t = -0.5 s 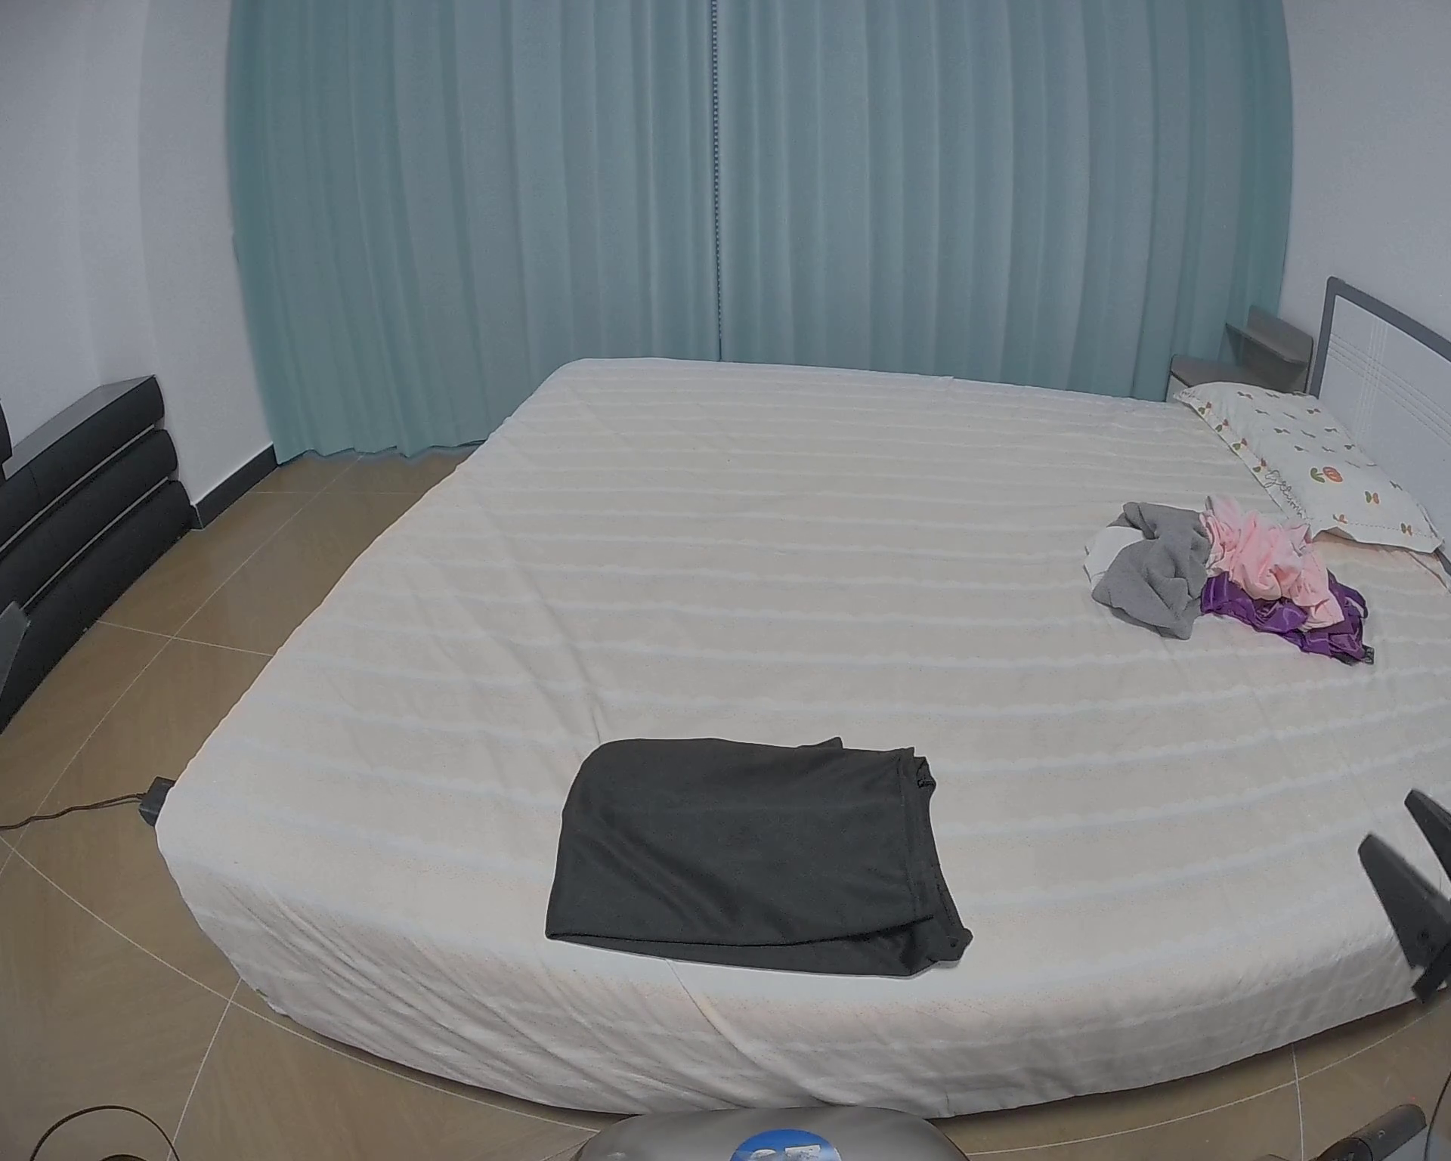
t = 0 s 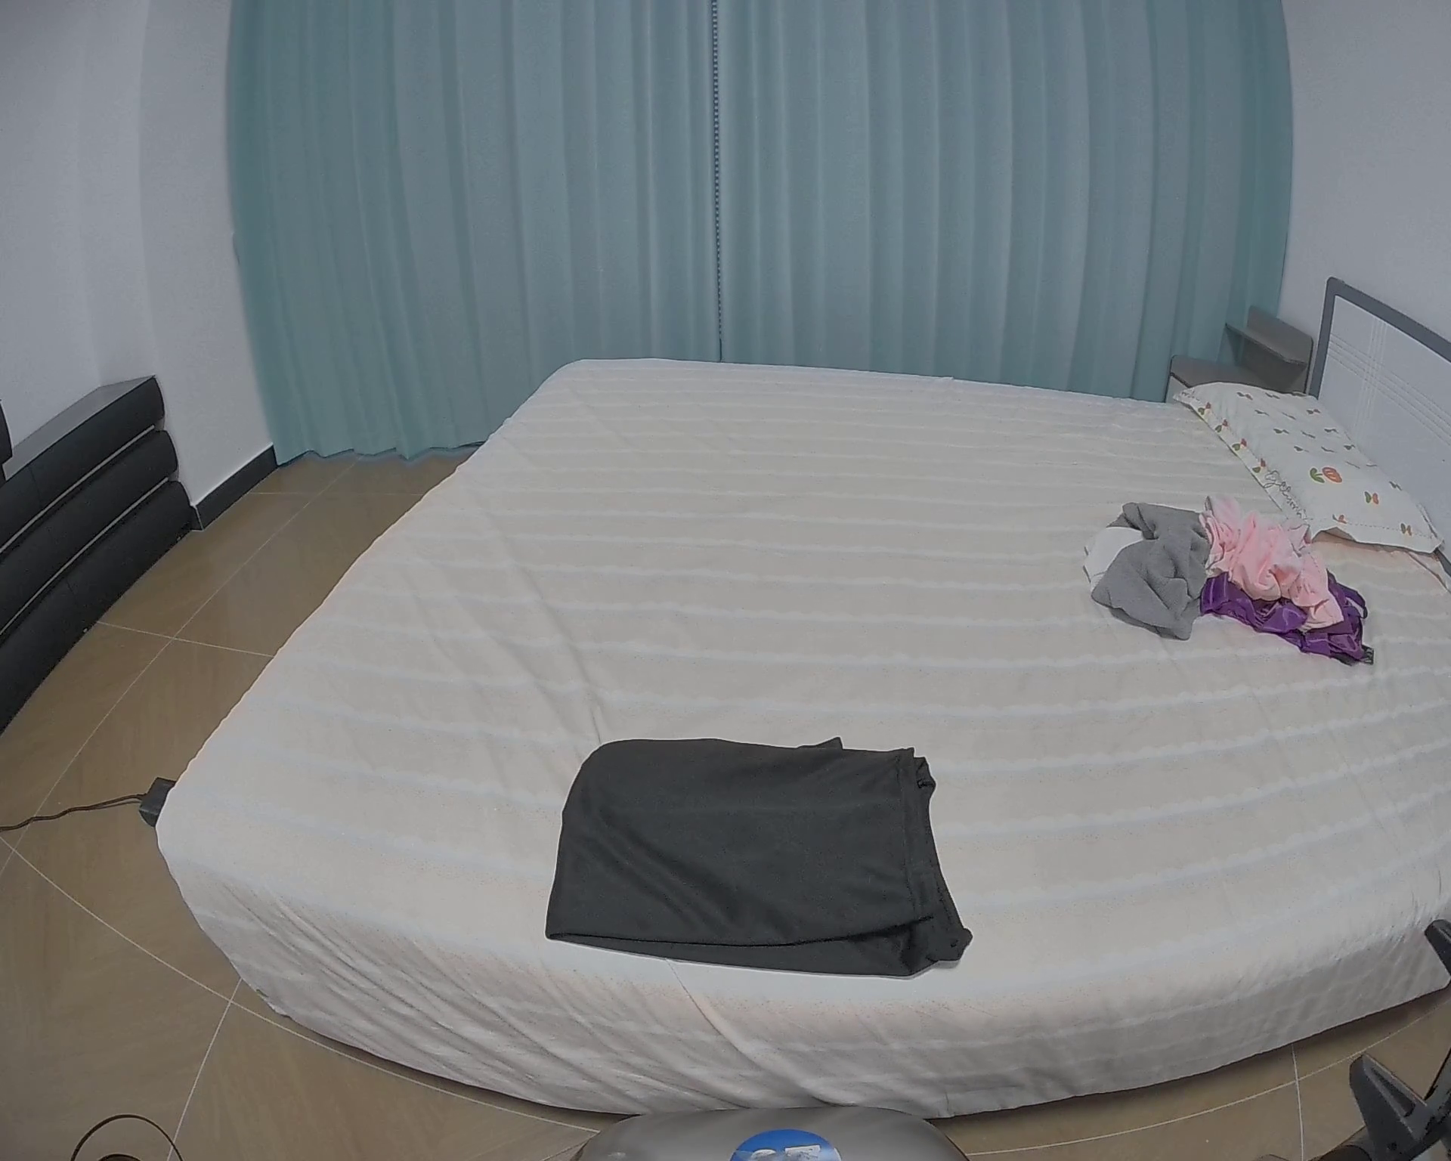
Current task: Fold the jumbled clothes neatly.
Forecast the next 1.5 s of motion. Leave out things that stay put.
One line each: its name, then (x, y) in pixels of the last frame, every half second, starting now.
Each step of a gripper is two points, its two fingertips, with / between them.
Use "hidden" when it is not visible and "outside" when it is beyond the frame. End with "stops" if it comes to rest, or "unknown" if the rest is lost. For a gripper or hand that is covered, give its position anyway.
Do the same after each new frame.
robot's left gripper: outside outside outside/(21, 903) (23, 946)/(117, 978)
robot's right gripper: (1359, 1047)/(1428, 924) (1421, 960)/outside (1353, 992)/(1434, 914) (1354, 986)/(1431, 931)

